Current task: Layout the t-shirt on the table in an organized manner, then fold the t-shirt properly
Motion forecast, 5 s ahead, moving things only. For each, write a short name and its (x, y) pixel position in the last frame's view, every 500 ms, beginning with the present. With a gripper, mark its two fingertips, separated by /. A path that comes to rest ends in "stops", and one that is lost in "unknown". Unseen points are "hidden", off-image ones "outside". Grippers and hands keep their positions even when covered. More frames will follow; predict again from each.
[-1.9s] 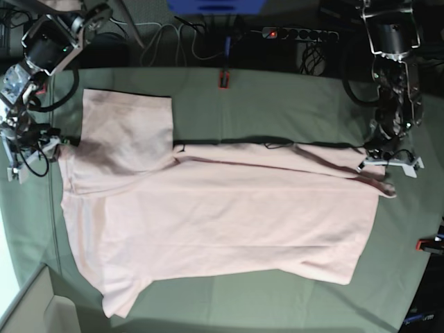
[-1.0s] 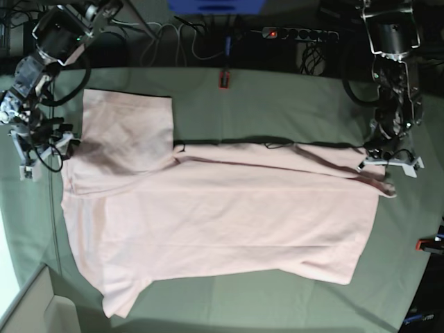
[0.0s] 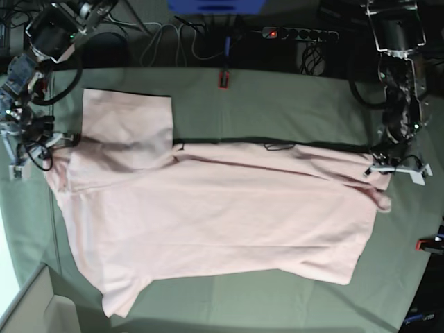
pink t-shirt: (202, 200) (201, 189) (205, 190) (209, 188) (209, 173) (217, 174) (218, 169) (217, 161) (215, 160) (218, 169) (220, 173)
robot's left gripper: (383, 169)/(382, 169) (405, 158)/(404, 159) (416, 151)/(415, 152) (412, 152)/(411, 153) (425, 132)/(424, 133) (430, 141)/(429, 142) (424, 133)/(423, 134) (425, 124)/(424, 125) (417, 114)/(417, 115) (424, 146)/(423, 147) (426, 156)/(425, 157)
robot's right gripper: (48, 152)/(46, 152) (33, 143)/(31, 143) (35, 170)/(32, 170) (39, 145)/(37, 146) (22, 121)/(19, 121) (49, 148)/(47, 148) (57, 144)/(55, 143) (42, 102)/(40, 102) (50, 93)/(48, 93) (52, 159)/(50, 159) (72, 156)/(64, 156)

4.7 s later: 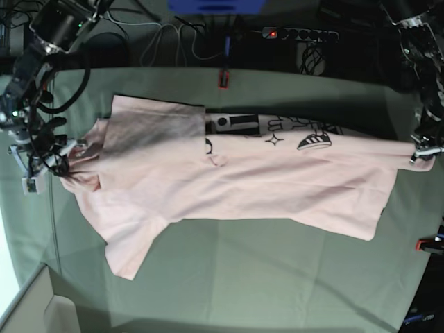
robot's right gripper: (65, 169)/(62, 169) (66, 156)/(49, 156) (95, 114)/(75, 113) (124, 98)/(104, 99) (111, 110)/(111, 110) (97, 194)/(96, 194) (126, 196)/(102, 199) (83, 181)/(60, 186) (92, 171)/(70, 175) (77, 161)/(76, 161) (51, 146)/(49, 146)

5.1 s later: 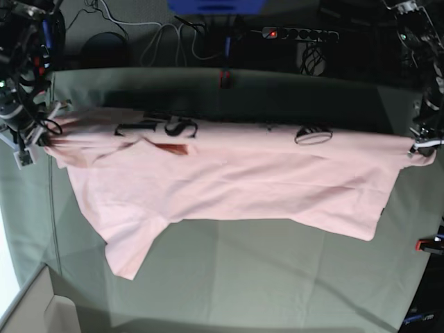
pink t-shirt: (216, 176) (217, 168) (219, 159) (220, 153) stops
robot's left gripper: (426, 151)/(425, 152) (424, 129)/(423, 130) (415, 109)/(414, 110) (407, 110)/(406, 111) (407, 115)/(404, 120) (421, 111)/(409, 135) (434, 134)/(419, 163) (432, 167)/(418, 197) (407, 190)/(380, 208) (399, 206)/(368, 213) (382, 194)/(381, 194)
robot's right gripper: (45, 140)/(43, 140) (52, 95)/(50, 95) (64, 81)/(62, 81) (71, 78)/(56, 81) (44, 108)/(26, 110) (67, 160)/(49, 163) (90, 208)/(75, 209) (101, 198)/(86, 199) (98, 196)/(95, 196) stops

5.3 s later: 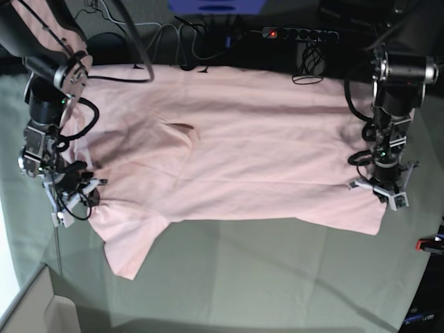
pink t-shirt: (220, 152) (219, 150) (218, 149) (218, 148) (218, 148) (218, 148) (218, 148) (218, 148) (218, 148) (218, 148) (216, 141)
robot's left gripper: (383, 195)/(383, 195) (395, 197)/(395, 198) (401, 193)/(401, 194) (411, 190)/(391, 203) (407, 184)/(389, 197) (397, 191)/(397, 192) (401, 191)/(400, 192) (413, 184)/(390, 199) (399, 184)/(390, 191) (401, 195)/(401, 196) (412, 170)/(412, 170)
robot's right gripper: (98, 196)/(95, 196) (98, 196)/(95, 196) (99, 196)/(97, 196) (101, 197)/(99, 196) (102, 197)/(99, 197) (102, 197)/(99, 197) (100, 194)/(97, 194) (101, 195)/(98, 195) (102, 194)/(99, 194) (101, 194)/(98, 194) (81, 187)/(79, 187)

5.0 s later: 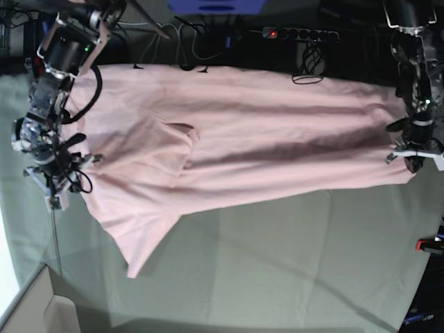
robot's left gripper: (412, 170)/(412, 170) (412, 166)/(412, 166) (404, 158)/(404, 158) (405, 158)/(404, 158) (405, 158)/(404, 158) (403, 154)/(403, 154) (409, 156)/(393, 169) (421, 164)/(405, 182) (407, 168)/(390, 184) (399, 176)/(398, 177) (404, 188)/(403, 189)
robot's right gripper: (81, 187)/(79, 187) (81, 176)/(78, 176) (107, 199)/(87, 202) (117, 205)/(98, 206) (108, 207)/(90, 206) (113, 204)/(98, 204) (108, 204)/(106, 203) stops

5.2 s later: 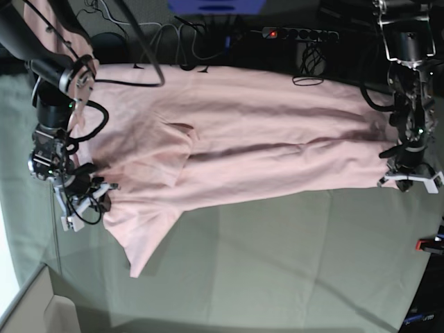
pink t-shirt: (218, 140) (218, 140) (218, 141) (218, 141) (213, 139) (208, 137) (208, 132) (207, 127) stops
robot's left gripper: (403, 187)/(402, 188) (406, 185)/(399, 192) (403, 189)/(402, 190) (401, 198)/(400, 199) (412, 189)/(410, 190) (408, 189)/(406, 190) (408, 191)/(407, 192) (404, 182)/(403, 183) (404, 180)/(399, 185) (404, 175)/(393, 184) (391, 180)/(380, 188)
robot's right gripper: (108, 205)/(106, 205) (108, 205)/(106, 205) (108, 205)/(106, 205) (107, 205)/(105, 205) (69, 203)/(67, 203) (66, 170)/(64, 170) (59, 142)/(56, 142) (82, 106)/(80, 107) (86, 100)/(84, 101) stops

